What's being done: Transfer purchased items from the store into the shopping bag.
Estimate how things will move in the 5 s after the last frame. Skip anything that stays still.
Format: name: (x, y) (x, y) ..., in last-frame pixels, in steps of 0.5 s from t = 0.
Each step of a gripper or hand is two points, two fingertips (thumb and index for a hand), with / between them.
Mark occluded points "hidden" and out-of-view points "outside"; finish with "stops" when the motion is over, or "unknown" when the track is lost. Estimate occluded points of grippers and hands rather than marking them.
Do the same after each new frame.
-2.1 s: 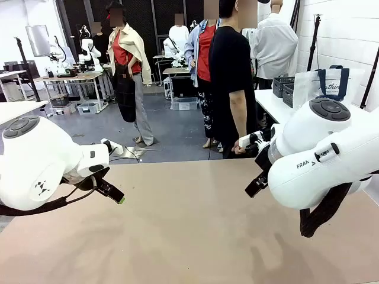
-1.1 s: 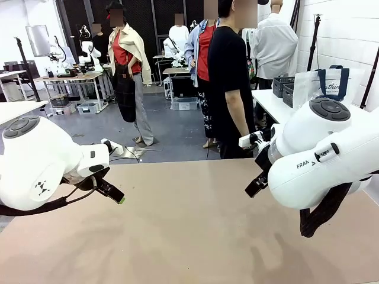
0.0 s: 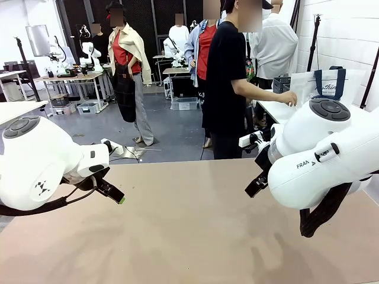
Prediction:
translucent white shopping bag with blue handles: (326, 95) (305, 95) (284, 95) (253, 117) (223, 139) (195, 161) (189, 176) stops
hand on the left: (294, 98)/(296, 105) (273, 93)/(277, 98) (251, 88)/(259, 92) (229, 101)/(233, 108) (206, 114)/(207, 125) (186, 130)/(184, 142) (178, 153)/(177, 168) (175, 160)/(175, 175) outside outside outside
hand on the right: outside outside outside outside outside (216, 159)/(223, 179) (211, 171)/(218, 189) (218, 165)/(227, 183) (240, 155)/(245, 163) (247, 153)/(252, 159) (241, 144)/(246, 151)

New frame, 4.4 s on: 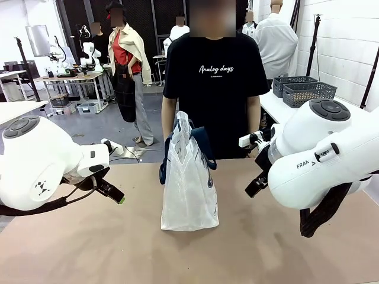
gray plastic basket: (309, 95) (309, 95) (309, 95) (309, 95) (309, 95) hidden (309, 95) (310, 93) (314, 92) (331, 97) (323, 111)
brown spiral notebook: hidden hidden hidden hidden hidden hidden hidden hidden hidden (330, 106) (313, 117)
hand on the left: outside outside outside outside (273, 117)/(269, 127) outside (302, 93)/(307, 99) (303, 92)/(308, 98) (304, 92)/(311, 98) (307, 95)/(317, 105) (291, 98)/(295, 115)
hand on the right: (248, 153)/(253, 159) (243, 152)/(248, 159) (231, 112)/(236, 121) (246, 106)/(251, 112) (261, 99)/(266, 102) outside outside outside outside (305, 90)/(311, 98) (289, 96)/(292, 104)
robot's left gripper: (122, 202)/(103, 191) (122, 202)/(103, 191) (122, 202)/(103, 191) (122, 202)/(103, 191) (123, 201)/(104, 190) (128, 182)/(107, 177) (139, 145)/(117, 146) (149, 135)/(126, 136) (156, 125)/(131, 132) (176, 122)/(151, 130) (182, 130)/(157, 138)
robot's right gripper: (269, 181)/(249, 195) (269, 181)/(249, 195) (269, 181)/(249, 195) (269, 181)/(249, 195) (269, 180)/(249, 194) (264, 163)/(243, 175) (257, 130)/(233, 140) (250, 119)/(227, 127) (240, 113)/(214, 115) (218, 113)/(193, 113) (209, 123)/(184, 123)

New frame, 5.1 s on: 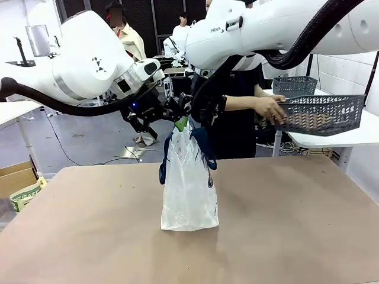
translucent white shopping bag with blue handles: (189, 179) (188, 179) (186, 176) (184, 173) (185, 172) stops
gray plastic basket: (318, 115) (299, 145) (299, 165) (305, 182) (306, 186) stops
brown spiral notebook: (307, 120) (290, 148) (288, 165) (288, 180) (288, 183) (288, 180) (288, 146) (274, 133) (271, 129) (268, 129) (265, 128)
yellow utility knife: hidden hidden hidden hidden hidden hidden (307, 204) (307, 204) (304, 190) (303, 187) (294, 185)
white glue stick: hidden (308, 170) (310, 188) (313, 211) (314, 215) stops
hand on the left: (285, 98)/(287, 117) (259, 121)/(261, 136) (256, 137)/(257, 151) (259, 151)/(258, 166) (259, 153)/(258, 166) (259, 153)/(258, 166) (282, 133)/(276, 141) (265, 115)/(264, 125) (258, 109)/(260, 123) (256, 109)/(257, 123) (254, 110)/(253, 121)
hand on the right: (284, 98)/(286, 106) (271, 118)/(279, 128) (273, 130)/(280, 142) (280, 140)/(284, 153) (294, 153)/(307, 163) (293, 171)/(310, 183) (293, 124)/(306, 127) (300, 194)/(312, 201) (300, 186)/(308, 192) (297, 184)/(308, 190) (285, 178)/(299, 191)
robot's left gripper: (182, 131)/(158, 138) (183, 140)/(163, 146) (178, 144)/(169, 146) (161, 145)/(160, 145) (149, 145)/(149, 145) stops
robot's right gripper: (209, 126)/(184, 126) (202, 136)/(183, 136) (199, 139)/(192, 139) (206, 138)/(206, 138) (224, 138)/(223, 138) (230, 138)/(229, 138) stops

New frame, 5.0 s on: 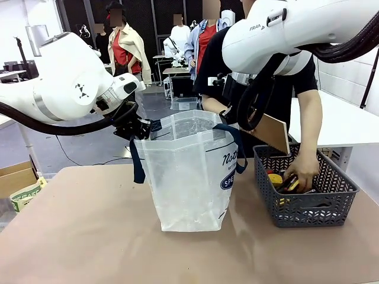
brown spiral notebook: (265, 128) (245, 106) (191, 71) (187, 106) (183, 141) (189, 200) stops
yellow utility knife: (294, 185) (309, 137) (293, 119) hidden hidden hidden (193, 103) (179, 126) hidden hidden hidden
black stapler: (288, 184) (295, 140) (287, 117) (275, 115) (263, 113) hidden (186, 100) (181, 137) (184, 170) (188, 203) (189, 217)
hand on the left: (254, 110)/(253, 121) (226, 99)/(229, 107) (175, 50)/(179, 58) (177, 86)/(171, 93) (179, 122)/(163, 128) (181, 103)/(176, 115) (175, 79)/(168, 91) (181, 94)/(178, 105) (226, 126)/(223, 139) (271, 157)/(268, 173) (291, 176)/(284, 188)
hand on the right: (285, 178)/(299, 191) (298, 130)/(302, 146) (290, 108)/(287, 124) (280, 107)/(276, 123) (271, 106)/(266, 121) (244, 97)/(240, 110) (193, 94)/(195, 108) (190, 125)/(201, 138) (232, 143)/(242, 156) (273, 161)/(283, 175) (295, 179)/(309, 188)

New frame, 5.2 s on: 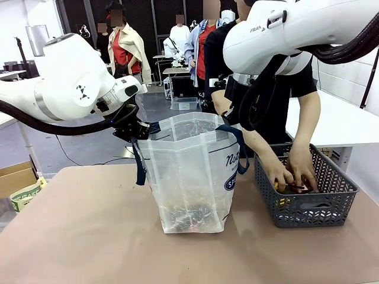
yellow tape measure: (277, 184) (282, 189) hidden hidden hidden hidden hidden hidden (188, 186) (193, 197) (193, 197)
red and clear tape dispenser: (298, 183) (298, 180) (296, 171) (295, 161) (293, 138) (263, 111) (215, 95) (193, 103) (188, 128) hidden hidden
screwdriver with red and black handle: hidden hidden hidden hidden (277, 154) hidden (184, 118) (184, 156) (185, 220) stops
hand on the left: (293, 180)/(283, 189) (294, 191)/(287, 195) (292, 174)/(285, 180) (290, 158)/(283, 164) (258, 125)/(254, 132) (217, 107)/(212, 113) (198, 114)/(191, 120) (187, 120)/(180, 129) (181, 126)/(175, 141) (208, 63)/(204, 73) (244, 121)/(242, 129)
hand on the right: (298, 185)/(316, 192) (294, 177)/(305, 188) (295, 169)/(304, 180) (297, 160)/(303, 173) (293, 138)/(295, 152) (258, 112)/(260, 129) (209, 95)/(214, 118) (189, 101)/(196, 121) (189, 120)/(197, 134) (206, 75)/(198, 91) (268, 141)/(275, 153)

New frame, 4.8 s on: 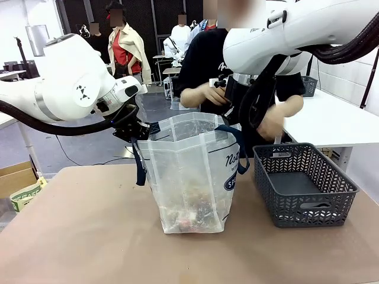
black-handled scissors: hidden hidden hidden hidden (293, 173) (245, 121) (196, 126) (183, 163) hidden hidden hidden
white glue stick: (314, 215) (314, 215) (314, 215) (314, 208) (315, 162) (296, 108) (221, 114) hidden hidden hidden hidden
hand on the left: (227, 96)/(226, 104) (269, 158)/(267, 166) (290, 187)/(285, 196) (296, 193)/(290, 202) (285, 164)/(284, 171) (230, 110)/(227, 117) (195, 110)/(187, 119) (184, 133)/(174, 142) (193, 113)/(186, 122) (192, 131)/(186, 138) outside
hand on the right: (258, 125)/(265, 139) (283, 166)/(290, 175) (301, 191)/(309, 201) (306, 195)/(314, 205) (304, 163)/(311, 171) (297, 101)/(293, 117) (222, 104)/(220, 125) (189, 111)/(185, 136) (242, 109)/(242, 124) (274, 139)/(279, 146) (268, 147)/(271, 156)

